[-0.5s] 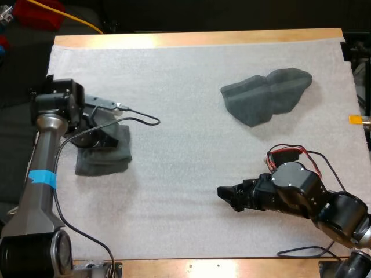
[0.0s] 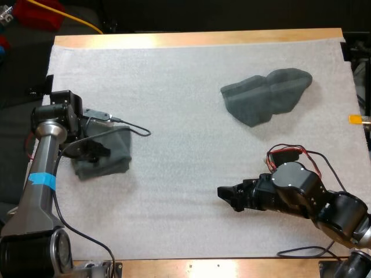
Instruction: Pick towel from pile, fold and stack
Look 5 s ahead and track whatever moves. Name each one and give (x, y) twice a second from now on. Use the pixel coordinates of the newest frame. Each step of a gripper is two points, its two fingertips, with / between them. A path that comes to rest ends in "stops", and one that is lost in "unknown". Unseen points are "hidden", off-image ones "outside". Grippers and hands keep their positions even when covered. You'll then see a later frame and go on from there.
robot's left gripper: (73, 148)/(98, 149) (62, 127)/(91, 126) (81, 118)/(107, 115) (91, 126)/(115, 123) (93, 132)/(117, 129) (86, 126)/(112, 123) (79, 122)/(108, 120) (71, 133)/(102, 132) (78, 144)/(110, 147) (82, 149)/(114, 154) (65, 176)/(102, 184)
robot's right gripper: (219, 190)/(242, 174) (219, 190)/(242, 174) (218, 189)/(240, 172) (218, 189)/(240, 172) (218, 189)/(240, 172) (217, 189)/(240, 172) (216, 186)/(238, 168) (249, 164)/(275, 151) (290, 158)/(321, 151) (331, 166)/(368, 161) (341, 175)/outside

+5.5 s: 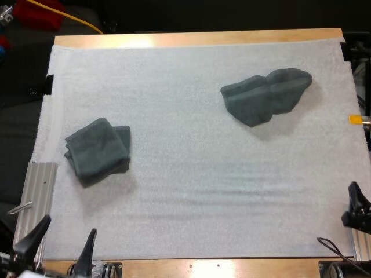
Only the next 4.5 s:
robot's left gripper: (50, 220)/(91, 231) (50, 254)/(91, 266) (66, 242)/(103, 253) (85, 204)/(117, 212) (90, 198)/(121, 206) stops
robot's right gripper: (355, 188)/outside (361, 202)/outside (358, 204)/outside (343, 197)/outside (333, 201)/(370, 198) stops

